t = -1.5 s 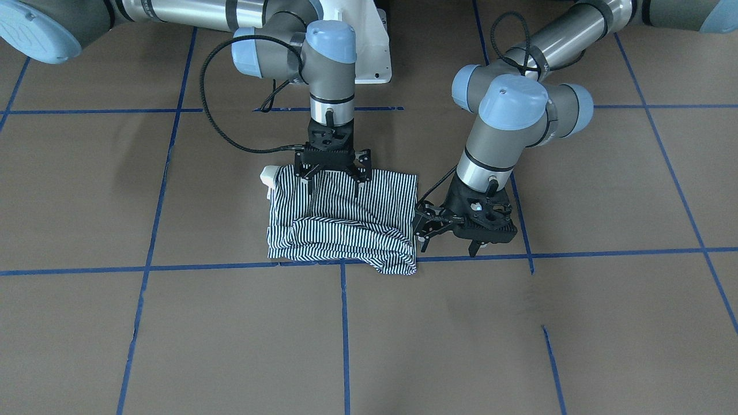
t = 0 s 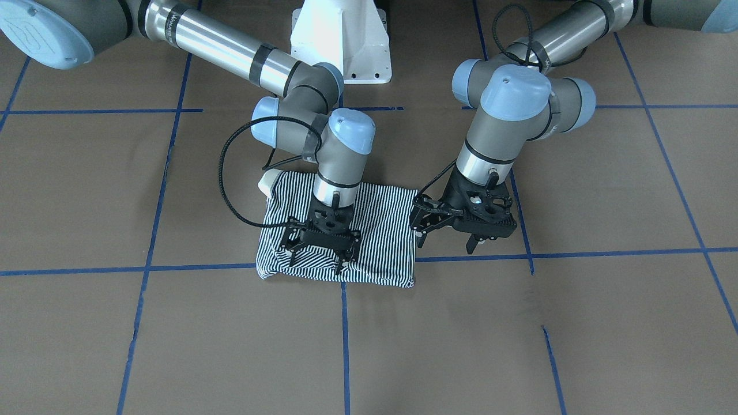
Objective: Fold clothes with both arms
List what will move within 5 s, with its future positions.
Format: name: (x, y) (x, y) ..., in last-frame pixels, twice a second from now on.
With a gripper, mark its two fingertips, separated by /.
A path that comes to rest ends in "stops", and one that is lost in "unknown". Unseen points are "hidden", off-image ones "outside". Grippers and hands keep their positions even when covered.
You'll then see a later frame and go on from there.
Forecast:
robot's left gripper: (466, 251)/(421, 245) (465, 252)/(420, 246) (460, 257)/(415, 251) (462, 258)/(417, 250) (462, 257)/(417, 248) (462, 257)/(418, 248) (463, 258)/(419, 248) (464, 258)/(419, 248) (463, 257)/(419, 248) (464, 256)/(420, 247) (483, 239)/(439, 227)
robot's right gripper: (336, 272)/(294, 265) (324, 310)/(276, 303) (313, 302)/(261, 299) (319, 239)/(270, 234) (320, 205)/(278, 200) (312, 200)/(271, 195) (313, 192)/(272, 187) (312, 189)/(273, 184) (313, 188)/(274, 183) (297, 191)/(253, 188) (213, 211)/(160, 217)

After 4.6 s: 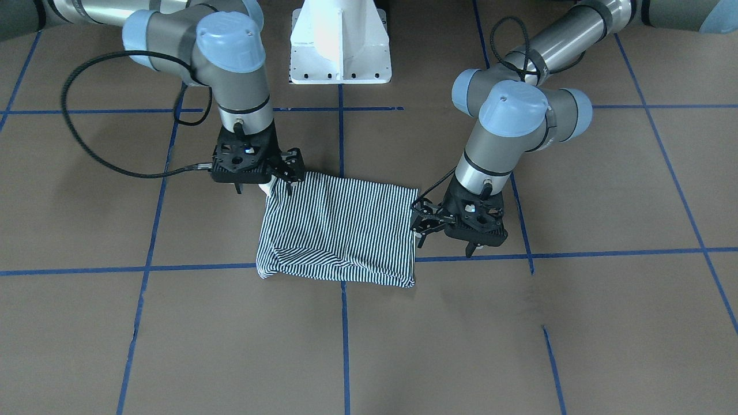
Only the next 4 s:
robot's left gripper: (465, 255)/(421, 245) (491, 238)/(446, 224) (591, 227)/(541, 209) (718, 202)/(665, 190) outside/(737, 165) outside outside stops
robot's right gripper: (290, 192)/(245, 191) (194, 215)/(140, 222) (48, 215)/outside outside outside stops

